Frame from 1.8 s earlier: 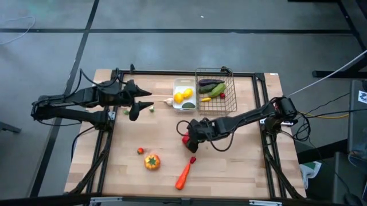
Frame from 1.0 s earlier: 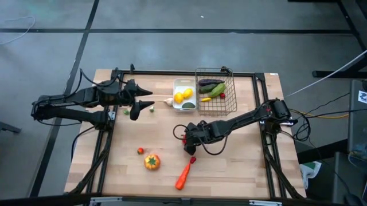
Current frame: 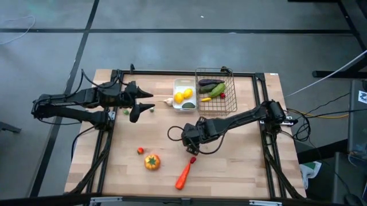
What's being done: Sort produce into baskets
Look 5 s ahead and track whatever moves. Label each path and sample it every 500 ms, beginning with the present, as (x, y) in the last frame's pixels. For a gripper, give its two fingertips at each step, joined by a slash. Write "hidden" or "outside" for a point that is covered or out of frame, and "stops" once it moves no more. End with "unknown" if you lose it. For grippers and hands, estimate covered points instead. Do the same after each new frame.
red bell pepper: hidden hidden (210, 93) (209, 92) (209, 93) (209, 94) (206, 90) (207, 93) (209, 98) (212, 103) (212, 104)
robot's left gripper: (153, 96)/(155, 105) (153, 96)/(155, 105) (153, 96)/(155, 105) (154, 97)/(155, 105) (155, 97)/(156, 106) (155, 97)/(156, 106) (155, 97)/(156, 106) (156, 102)/(156, 112) (156, 119)/(154, 129) (157, 144)/(156, 153) (154, 149)/(154, 158)
robot's right gripper: (190, 142)/(196, 130) (204, 118)/(208, 105) (209, 98)/(213, 87) (209, 100)/(214, 90) (206, 98)/(211, 88) (206, 99)/(211, 89) (206, 97)/(211, 87) (205, 87)/(212, 76) (208, 90)/(214, 78) (204, 106)/(207, 92) (200, 111)/(202, 97)

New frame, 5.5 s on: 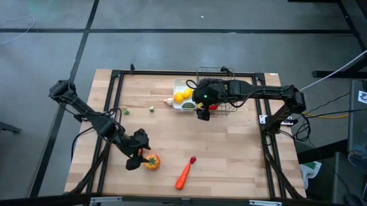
orange tomato: (152, 162) (152, 162) (152, 162) (152, 162) (154, 161) (156, 156) (164, 146) (177, 125) (182, 105) (182, 95) (182, 85)
robot's left gripper: (151, 150)/(149, 161) (148, 149)/(147, 164) (152, 154)/(152, 168) (152, 154)/(153, 169) (153, 155)/(154, 169) (154, 152)/(157, 165) (161, 143)/(165, 155) (178, 121)/(182, 133) (179, 96)/(184, 107) (181, 82)/(187, 91) (181, 83)/(187, 92)

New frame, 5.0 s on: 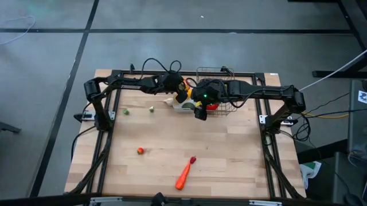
robot's left gripper: (181, 83)/(187, 92) (180, 83)/(187, 91) (178, 84)/(186, 91) (180, 83)/(188, 91) (182, 78)/(186, 90) (163, 90)/(166, 103) (163, 97)/(164, 110) (170, 98)/(171, 109) (170, 98)/(171, 107) (169, 101)/(169, 106) (163, 97)/(165, 103)
robot's right gripper: (191, 108)/(195, 94) (191, 108)/(195, 94) (191, 108)/(195, 94) (191, 108)/(195, 94) (191, 108)/(195, 94) (191, 108)/(195, 94) (191, 108)/(195, 94) (191, 108)/(195, 94) (191, 108)/(195, 94) (192, 111)/(196, 97) (197, 114)/(201, 100)

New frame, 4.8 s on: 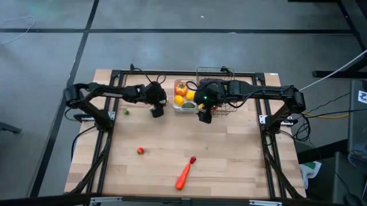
white garlic bulb: (164, 101) (170, 89) (186, 92) (199, 98) hidden hidden hidden (203, 108) stops
robot's left gripper: (165, 100)/(166, 106) (169, 88)/(171, 94) (187, 90)/(189, 96) (205, 97)/(207, 103) (204, 101)/(205, 108) (203, 100)/(205, 109) (198, 93)/(200, 103) (173, 108)/(174, 118) (168, 119)/(169, 129) stops
robot's right gripper: (197, 113)/(200, 99) (197, 113)/(200, 99) (194, 105)/(198, 90) (194, 105)/(198, 90) (194, 105)/(198, 90) (196, 107)/(199, 92) (202, 127)/(202, 110) (201, 151)/(197, 135) (198, 159)/(192, 145) (196, 164)/(190, 152) (195, 162)/(192, 156)

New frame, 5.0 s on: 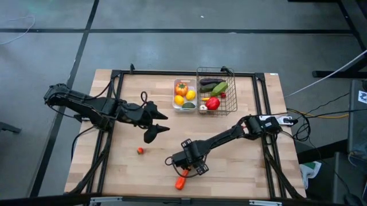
robot's left gripper: (168, 119)/(169, 129) (167, 119)/(169, 129) (166, 119)/(167, 129) (165, 117)/(167, 127) (165, 115)/(167, 125) (167, 117)/(170, 127) (168, 119)/(171, 128) (158, 122)/(163, 131) (144, 134)/(150, 142) (136, 149)/(145, 153) (136, 148)/(145, 152)
robot's right gripper: (195, 162)/(192, 156) (195, 156)/(193, 153) (200, 138)/(198, 135) (202, 114)/(201, 110) (217, 93)/(216, 89) (214, 81)/(215, 78) (215, 84)/(216, 80) (217, 84)/(218, 79) stops

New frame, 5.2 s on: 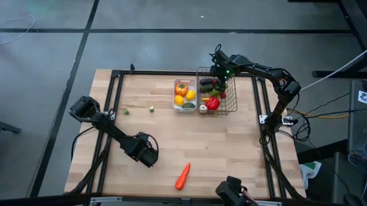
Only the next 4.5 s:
red strawberry: hidden hidden hidden (190, 114) (185, 93) (184, 94) (184, 94) hidden (186, 101) (186, 101)
robot's left gripper: (137, 149)/(145, 152) (141, 151)/(146, 153) (161, 149)/(165, 152) (188, 116)/(191, 118) (184, 93)/(187, 96) (182, 91)/(186, 94) (181, 88)/(184, 91) (180, 87)/(185, 91) (176, 84)/(180, 90) (161, 96)/(164, 102)

